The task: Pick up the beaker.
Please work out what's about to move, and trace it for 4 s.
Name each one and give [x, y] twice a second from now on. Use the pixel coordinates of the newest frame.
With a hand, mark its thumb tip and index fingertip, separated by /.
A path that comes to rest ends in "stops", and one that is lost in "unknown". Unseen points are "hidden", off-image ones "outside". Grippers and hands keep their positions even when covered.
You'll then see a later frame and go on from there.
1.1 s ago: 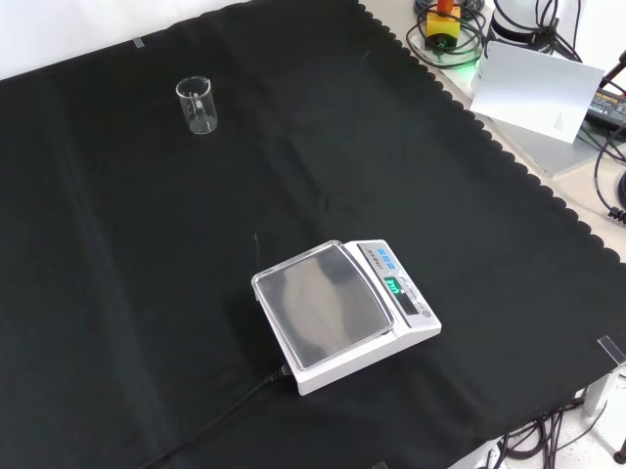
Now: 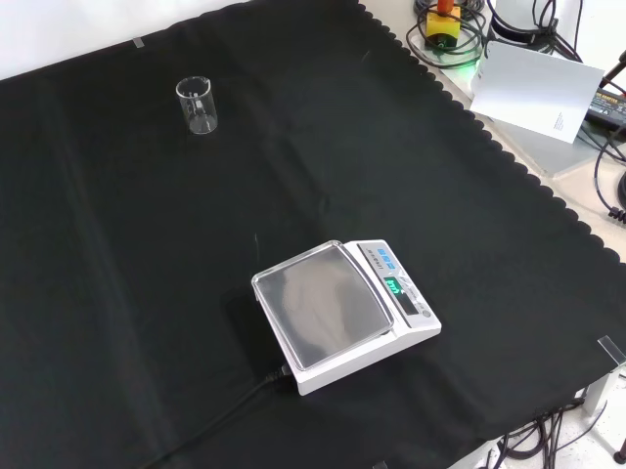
white five-fingered robot hand: outside outside [253, 58]/[170, 26] [218, 81]/[144, 52] [205, 97]/[140, 71] [207, 109]/[145, 84] [209, 120]/[150, 96] [211, 123]/[157, 100] [212, 121]/[165, 99]

